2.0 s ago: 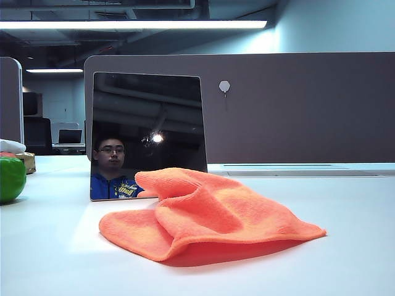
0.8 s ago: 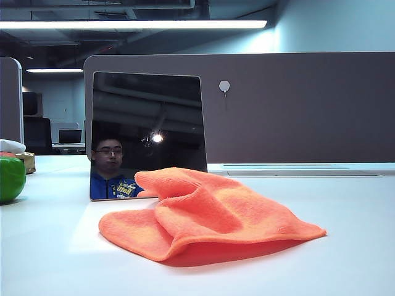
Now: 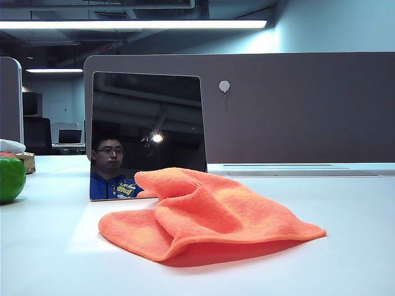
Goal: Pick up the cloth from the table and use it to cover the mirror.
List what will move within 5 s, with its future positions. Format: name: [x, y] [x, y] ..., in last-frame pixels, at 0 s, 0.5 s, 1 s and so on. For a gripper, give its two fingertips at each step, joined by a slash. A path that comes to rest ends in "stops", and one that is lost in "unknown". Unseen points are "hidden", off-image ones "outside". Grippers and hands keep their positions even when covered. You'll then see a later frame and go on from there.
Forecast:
robot's left gripper: outside [84, 85]/[84, 85] [96, 99]/[108, 93] stops
robot's right gripper: outside [337, 14]/[337, 15] [230, 123]/[244, 126] [262, 148]/[279, 152] [302, 152]/[317, 160] [315, 166]/[331, 169] [287, 196]/[304, 191] [275, 226]/[295, 214] [279, 225]/[280, 224] [264, 118]/[265, 118] [274, 116]/[287, 113]

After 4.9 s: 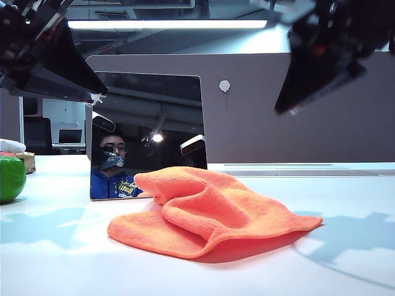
orange cloth: [207, 213] [207, 213] [207, 214] [207, 216] [207, 216] [207, 216] [207, 216] [207, 216] [205, 216] [202, 212] [224, 195]
robot's left gripper: [96, 100]/[108, 93] [94, 106]/[105, 100] [92, 110]/[104, 104] [92, 110]/[104, 104] [92, 111]/[104, 104] [92, 112]/[104, 106] stops
robot's right gripper: [277, 105]/[283, 104] [253, 166]/[270, 160] [254, 201]/[273, 195] [248, 199]/[249, 199] [233, 109]/[234, 109] [267, 158]/[289, 157] [296, 209]/[327, 207] [283, 224]/[322, 222] [300, 224]/[305, 224] [285, 210]/[287, 210] [257, 116]/[259, 116]

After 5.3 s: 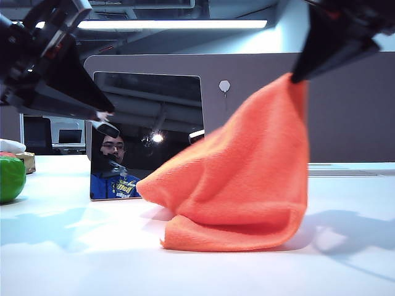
orange cloth: [242, 181] [268, 189] [299, 194] [311, 197] [306, 202] [305, 200] [310, 194] [312, 194] stops
robot's left gripper: [102, 117]/[113, 110] [142, 141]/[155, 132] [184, 138]/[194, 128] [193, 148]/[203, 137] [197, 165]/[206, 154] [207, 148]/[216, 137] [223, 160]/[227, 148] [247, 160]/[253, 149] [252, 162]/[260, 151] [251, 173]/[260, 162] [257, 172]/[265, 159]
robot's right gripper: [286, 84]/[288, 84] [336, 109]/[338, 108] outside outside [380, 123]/[381, 122] [365, 119]/[365, 117] [385, 92]/[385, 90] [392, 91]/[391, 90] [392, 91]/[392, 90] [391, 91]/[391, 89] [394, 97]/[394, 95]

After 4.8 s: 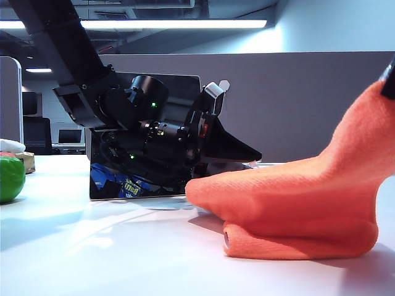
orange cloth: [313, 196] [317, 197] [329, 199] [344, 206] [357, 216] [365, 218] [374, 221] [378, 222] stops
robot's left gripper: [256, 172]/[264, 160] [257, 173]/[264, 161] [264, 178]/[277, 167] [275, 179]/[293, 171] [277, 187]/[298, 178] [278, 191]/[299, 182] [277, 202]/[300, 190] [285, 204]/[305, 188] [292, 204]/[306, 186] [298, 203]/[302, 197] [301, 194]/[301, 194]
robot's right gripper: [393, 93]/[392, 91] [394, 97]/[394, 95] outside outside outside stops

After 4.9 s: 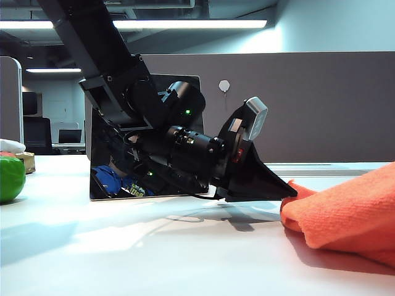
orange cloth: [380, 223] [373, 202] [352, 159] [333, 149] [291, 143] [221, 129] [185, 121] [167, 115] [141, 101] [145, 125] [144, 132]
robot's left gripper: [301, 197]/[301, 197] [300, 138]/[300, 138] [271, 86]/[271, 86] [233, 51]/[233, 51] [198, 30]/[198, 30] [140, 24]/[140, 24] [117, 5]/[117, 4] [101, 2]/[102, 1] [62, 9]/[62, 9] [74, 34]/[74, 33] [87, 56]/[87, 56]
robot's right gripper: outside outside outside [383, 0]/[385, 0] outside [274, 6]/[275, 7] [248, 3]/[250, 3] [238, 0]/[240, 1] [229, 9]/[231, 9] [226, 36]/[228, 36] [219, 50]/[220, 50]

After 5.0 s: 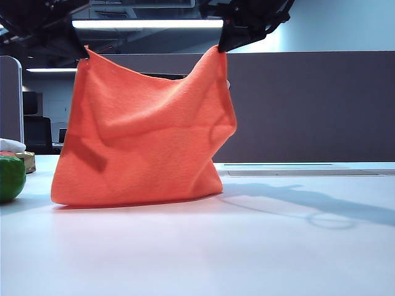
orange cloth: [144, 133] [147, 127] [157, 124] [150, 128] [147, 131] [144, 132] [144, 133] stops
robot's left gripper: [87, 57]/[88, 57] [85, 51]/[85, 51] [85, 66]/[86, 66] [88, 65]/[88, 65] [91, 69]/[91, 69] [90, 73]/[90, 72] [91, 84]/[92, 84] [92, 87]/[92, 87] [92, 89]/[92, 89] [91, 95]/[92, 95] [92, 99]/[92, 99]
robot's right gripper: [218, 50]/[220, 50] [218, 46]/[220, 46] [230, 42]/[232, 42] [221, 54]/[222, 54] [218, 68]/[220, 68] [215, 73]/[216, 73] [222, 81]/[223, 81] [221, 84]/[222, 84] [215, 98]/[217, 98] [213, 105]/[214, 105] [210, 113]/[211, 113]

